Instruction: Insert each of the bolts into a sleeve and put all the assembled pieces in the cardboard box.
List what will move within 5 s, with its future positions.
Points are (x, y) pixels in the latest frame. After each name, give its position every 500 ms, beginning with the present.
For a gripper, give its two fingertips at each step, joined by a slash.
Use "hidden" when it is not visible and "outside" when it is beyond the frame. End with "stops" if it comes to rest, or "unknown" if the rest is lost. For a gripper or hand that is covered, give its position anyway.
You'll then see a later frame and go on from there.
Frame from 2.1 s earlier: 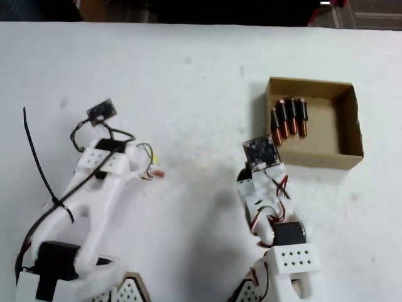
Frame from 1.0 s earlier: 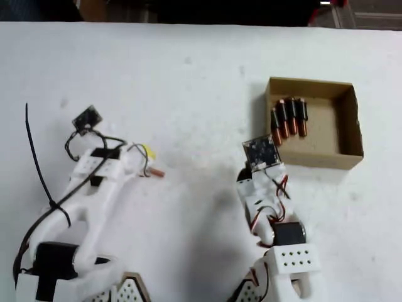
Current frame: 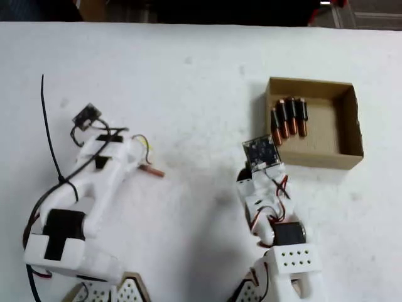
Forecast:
copper-colored bolt: (147, 169) (140, 174) (133, 180) (126, 186) (126, 187) (126, 187) (128, 182) (135, 144) (142, 106) (155, 86) (168, 93)
black sleeve: (252, 171) (251, 171) (250, 171) (249, 171) (217, 163) (191, 157) (186, 147) (188, 146) (190, 144) (193, 143) (193, 143)
left gripper: (133, 169)/(139, 160) (130, 171)/(138, 166) (128, 173)/(136, 172) (125, 174)/(135, 178) (126, 175)/(136, 179) (126, 176)/(136, 179) (127, 171)/(137, 174) (132, 137)/(142, 140) (136, 104)/(147, 106) (149, 86)/(163, 87) (161, 91)/(178, 93)
right gripper: (244, 169)/(256, 165) (243, 169)/(255, 165) (242, 169)/(255, 165) (241, 169)/(254, 165) (209, 164)/(222, 157) (182, 156)/(195, 147) (177, 146)/(190, 137) (179, 145)/(193, 136) (180, 143)/(195, 135) (184, 142)/(198, 133) (184, 142)/(198, 133)

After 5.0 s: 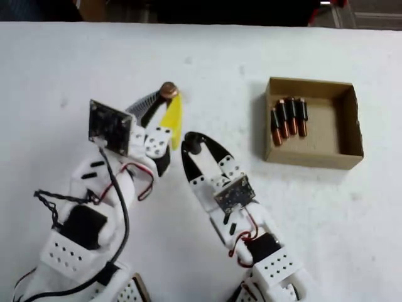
copper-colored bolt: (168, 93) (167, 99) (171, 97) (174, 98) (178, 102) (181, 107) (182, 116) (185, 125) (185, 125) (186, 130) (193, 141)
left gripper: (161, 91)/(178, 93) (161, 99)/(178, 98) (164, 97)/(181, 95) (167, 98)/(185, 96) (171, 102)/(188, 100) (173, 106)/(190, 105) (175, 115)/(192, 115) (177, 123)/(194, 123) (177, 123)/(194, 123) (178, 125)/(208, 130) (162, 115)/(202, 123)

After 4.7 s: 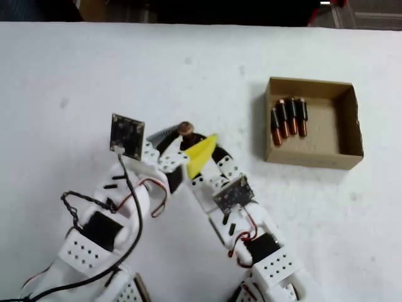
copper-colored bolt: (188, 133) (197, 145) stops
left gripper: (179, 125)/(217, 135) (151, 109)/(193, 115) (111, 117)/(135, 120) (70, 125)/(77, 126) (76, 139)/(80, 139) (93, 154)/(99, 155) (108, 171)/(114, 172) (114, 187)/(120, 188) (118, 195)/(123, 196) stops

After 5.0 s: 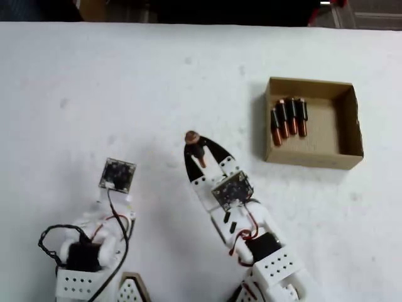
copper-colored bolt: (197, 148) (197, 148) (197, 148) (197, 148) (198, 147) (199, 147) (234, 137) (288, 134) (323, 126) (337, 111) hidden
black sleeve: (196, 148) (196, 148) (196, 148) (196, 148) (197, 147) (198, 147) (234, 136) (288, 133) (323, 126) (337, 110) hidden
right gripper: (187, 145)/(200, 137) (187, 145)/(200, 137) (187, 145)/(200, 137) (187, 145)/(200, 137) (187, 145)/(201, 136) (188, 144)/(203, 135) (224, 132)/(240, 127) (279, 129)/(295, 127) (315, 123)/(331, 122) (329, 107)/(344, 107) (331, 98)/(345, 98)

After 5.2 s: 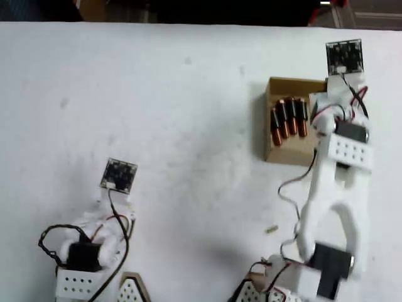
left gripper: (120, 197)/(125, 198) (120, 197)/(125, 198) (120, 197)/(125, 198) (120, 197)/(125, 198) (118, 196)/(123, 198) (113, 195)/(118, 197) stops
right gripper: (329, 96)/(342, 96) (320, 106)/(333, 106) (317, 109)/(329, 109) (315, 108)/(329, 108) (312, 94)/(326, 93) (289, 82)/(303, 79) (272, 91)/(287, 88) (283, 123)/(296, 120) (280, 150)/(290, 148) (281, 172)/(288, 171) (310, 171)/(318, 172)

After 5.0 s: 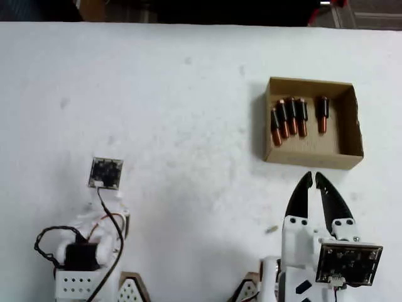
right gripper: (310, 171)/(318, 172) (301, 168)/(310, 168) (286, 168)/(293, 168) (272, 170)/(279, 170) (265, 179)/(272, 180) (262, 179)/(269, 180) (255, 185)/(262, 185) (246, 198)/(252, 198) (246, 208)/(252, 207) (250, 207)/(256, 207) (254, 206)/(261, 207)

